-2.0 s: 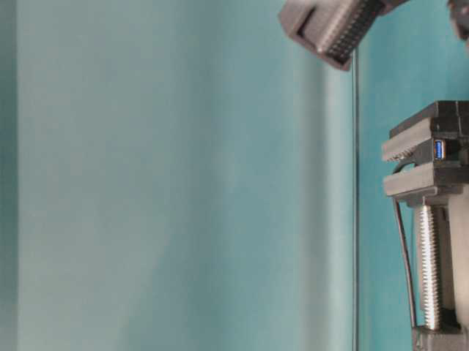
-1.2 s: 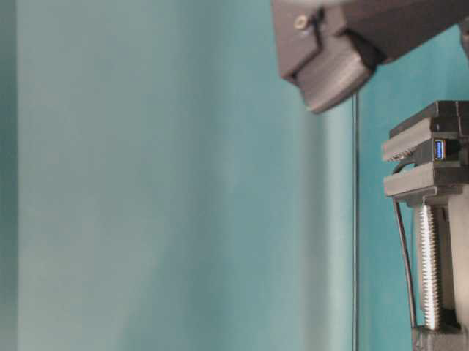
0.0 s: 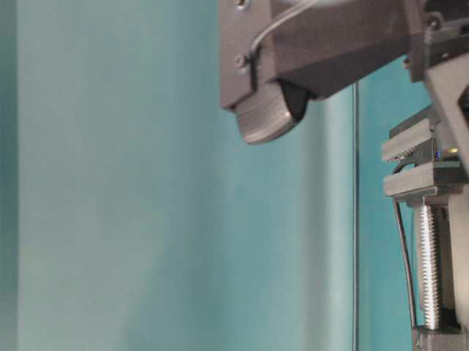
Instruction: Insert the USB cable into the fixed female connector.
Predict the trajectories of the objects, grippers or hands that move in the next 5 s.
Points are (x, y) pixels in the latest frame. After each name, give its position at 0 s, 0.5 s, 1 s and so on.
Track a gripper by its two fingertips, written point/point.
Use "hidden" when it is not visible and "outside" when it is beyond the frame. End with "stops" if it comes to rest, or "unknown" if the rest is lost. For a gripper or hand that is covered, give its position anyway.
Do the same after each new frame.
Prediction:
right gripper: (462, 159)/(462, 143) (458, 159)/(458, 142) (455, 158)/(455, 141) (452, 157)/(452, 140) (451, 157)/(451, 140) (450, 157)/(450, 140) stops

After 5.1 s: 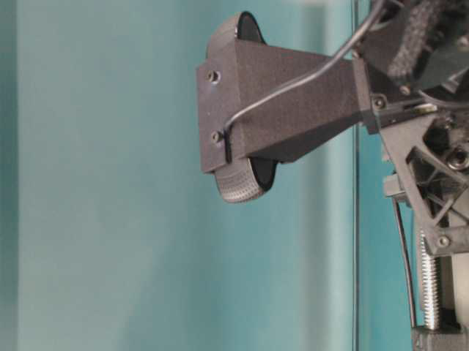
right gripper: (447, 156)/(447, 139) (446, 157)/(446, 139) (447, 159)/(448, 137) (448, 161)/(449, 135) (449, 164)/(450, 132) (442, 156)/(454, 110) (418, 111)/(436, 81) (396, 67)/(413, 60) outside outside outside

